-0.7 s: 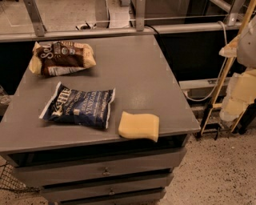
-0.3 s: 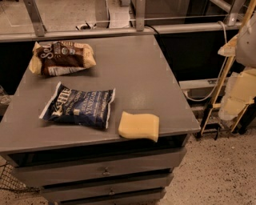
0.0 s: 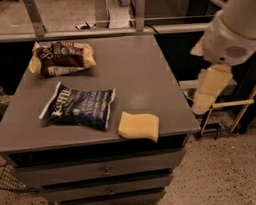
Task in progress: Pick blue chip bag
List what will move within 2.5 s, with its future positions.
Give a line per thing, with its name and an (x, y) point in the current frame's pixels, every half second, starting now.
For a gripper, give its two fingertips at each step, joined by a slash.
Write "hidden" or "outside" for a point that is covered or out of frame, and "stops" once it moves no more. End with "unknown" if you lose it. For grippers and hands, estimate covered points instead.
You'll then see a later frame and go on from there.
blue chip bag: (78, 107) (78, 107) (78, 107) (78, 107) (79, 103) (79, 99)
robot gripper: (198, 112)/(192, 52) (139, 104)/(139, 50) (95, 102)/(99, 51) (85, 111)/(88, 71) (83, 109)/(84, 87) (84, 104)/(84, 97)

